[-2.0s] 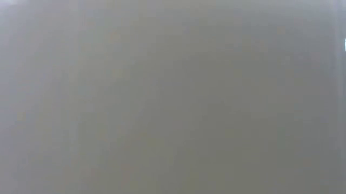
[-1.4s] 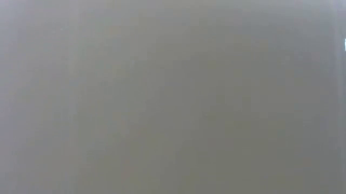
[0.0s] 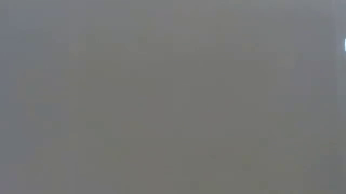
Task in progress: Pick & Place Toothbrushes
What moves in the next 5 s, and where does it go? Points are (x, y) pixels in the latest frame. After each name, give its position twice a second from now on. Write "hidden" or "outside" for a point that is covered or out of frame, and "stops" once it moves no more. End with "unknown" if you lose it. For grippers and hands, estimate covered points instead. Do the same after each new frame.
white plastic container: (172, 97) (172, 97) (172, 97) (172, 97) (172, 97) (172, 97) (172, 97) (171, 97) (162, 97) stops

